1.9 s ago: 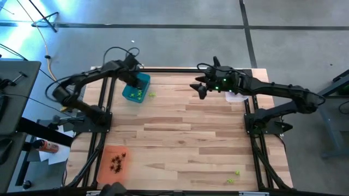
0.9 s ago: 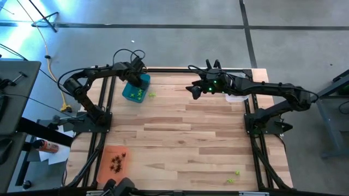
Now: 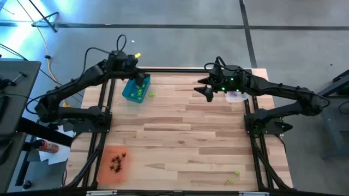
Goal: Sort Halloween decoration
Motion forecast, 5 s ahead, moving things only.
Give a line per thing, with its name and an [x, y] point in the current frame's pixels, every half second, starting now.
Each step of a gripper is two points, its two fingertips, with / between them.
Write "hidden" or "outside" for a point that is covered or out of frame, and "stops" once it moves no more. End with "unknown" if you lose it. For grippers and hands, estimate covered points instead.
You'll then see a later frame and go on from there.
green toy spider: [151, 95] [151, 95] [151, 95] [151, 95] [151, 95] hidden hidden [160, 83] [154, 83] [136, 77] hidden
robot's left gripper: [146, 72]/[149, 75] [154, 74]/[157, 79] [156, 83]/[159, 88] [154, 91]/[156, 96] [152, 92]/[153, 97] [157, 93]/[157, 93] [165, 85]/[165, 85] [159, 84]/[159, 84] [154, 84]/[154, 84] [135, 80]/[135, 80] [131, 87]/[131, 87]
robot's right gripper: [194, 88]/[198, 82] [196, 92]/[199, 85] [193, 92]/[196, 85] [193, 89]/[198, 82] [193, 88]/[198, 82] [193, 88]/[198, 82] [193, 88]/[198, 82] [190, 87]/[194, 79] [189, 86]/[193, 77] [188, 85]/[192, 77] [183, 89]/[187, 82]

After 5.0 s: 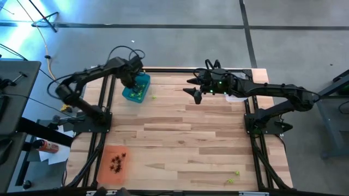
robot's left gripper: [131, 87]/[131, 87] [132, 91]/[132, 91] [132, 91]/[133, 92] [139, 76]/[143, 79] [153, 81]/[153, 87] [156, 87]/[155, 93] [156, 85]/[156, 91] stops
robot's right gripper: [183, 89]/[187, 82] [183, 89]/[187, 82] [183, 89]/[187, 82] [182, 87]/[186, 79] [181, 88]/[183, 80] [185, 104]/[186, 99] [223, 165]/[229, 160] [235, 173]/[245, 171] [235, 174]/[242, 173] [238, 172]/[238, 172] [210, 139]/[210, 139]

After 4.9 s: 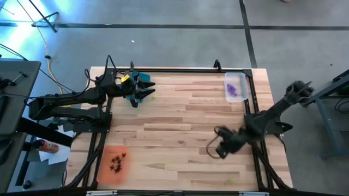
green toy spider: hidden hidden hidden [176, 103] [172, 101] [168, 98] [159, 93] [143, 83] [141, 82] hidden hidden
robot's left gripper: [155, 84]/[155, 90] [162, 87]/[161, 93] [172, 99]/[171, 106] [176, 101]/[175, 108] [176, 103]/[175, 106] [176, 103]/[176, 103] [153, 87]/[153, 87] [142, 83]/[142, 83] [141, 82]/[141, 82] [135, 82]/[135, 82] [136, 89]/[136, 89]
robot's right gripper: [218, 149]/[218, 149] [186, 112]/[186, 112] [175, 104]/[175, 104] [175, 105]/[175, 105] [175, 104]/[175, 104] [175, 104]/[175, 104] [198, 102]/[199, 93] [207, 107]/[210, 99] [198, 100]/[200, 91] [196, 97]/[199, 88] [192, 100]/[196, 92]

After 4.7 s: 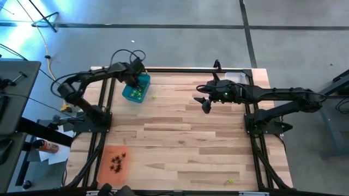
green toy spider: [154, 97] [154, 97] [154, 97] [154, 97] [154, 97] [154, 97] hidden hidden hidden hidden [159, 82]
robot's left gripper: [136, 85]/[136, 85] [136, 88]/[137, 88] [137, 76]/[141, 80] [154, 74]/[155, 78] [157, 72]/[160, 77] [155, 85]/[157, 90] [154, 92]/[154, 97] [153, 94]/[154, 98] [156, 94]/[156, 94] [169, 75]/[169, 75] [158, 82]/[158, 82]
robot's right gripper: [194, 98]/[198, 90] [192, 100]/[196, 92] [191, 98]/[195, 90] [194, 99]/[197, 90] [195, 96]/[197, 86] [196, 93]/[199, 84] [196, 92]/[199, 83] [196, 92]/[199, 83] [196, 92]/[200, 83] [193, 93]/[197, 84] [184, 89]/[186, 80]

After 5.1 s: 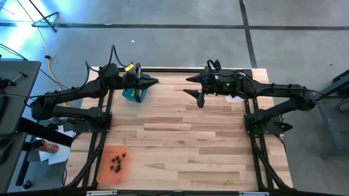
green toy spider: [159, 82] [148, 76] hidden [139, 89] [139, 89] hidden hidden hidden hidden hidden hidden
robot's left gripper: [158, 81]/[158, 81] [149, 74]/[149, 74] [135, 85]/[135, 85] [136, 87]/[136, 87] [136, 78]/[140, 81] [154, 75]/[154, 80] [161, 86]/[161, 91] stops
robot's right gripper: [184, 90]/[186, 80] [184, 90]/[187, 81] [184, 90]/[187, 81] [184, 92]/[187, 83] [184, 92]/[187, 83] [183, 94]/[185, 85] [183, 96]/[184, 86] [203, 133]/[204, 126] [227, 184]/[231, 176] [228, 190]/[235, 183] [229, 185]/[233, 180]

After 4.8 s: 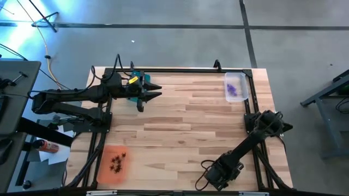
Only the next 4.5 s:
green toy spider: [230, 181] hidden hidden [178, 106] [177, 99] [177, 103] [177, 106] [177, 108] [178, 107] [167, 95]
robot's left gripper: [162, 88]/[162, 93] [162, 87]/[162, 92] [161, 83]/[161, 88] [162, 87]/[162, 91] [166, 89]/[166, 93] [177, 97]/[176, 102] [176, 102]/[174, 107] [178, 105]/[176, 110] [177, 105]/[177, 107] [173, 95]/[173, 95]
robot's right gripper: [228, 186]/[234, 179] [231, 181]/[231, 181] [214, 146]/[214, 146] [178, 110]/[178, 110] [176, 100]/[176, 100] [177, 104]/[177, 104] [177, 107]/[177, 107] [177, 109]/[177, 109] [177, 109]/[177, 109] [179, 97]/[178, 95]

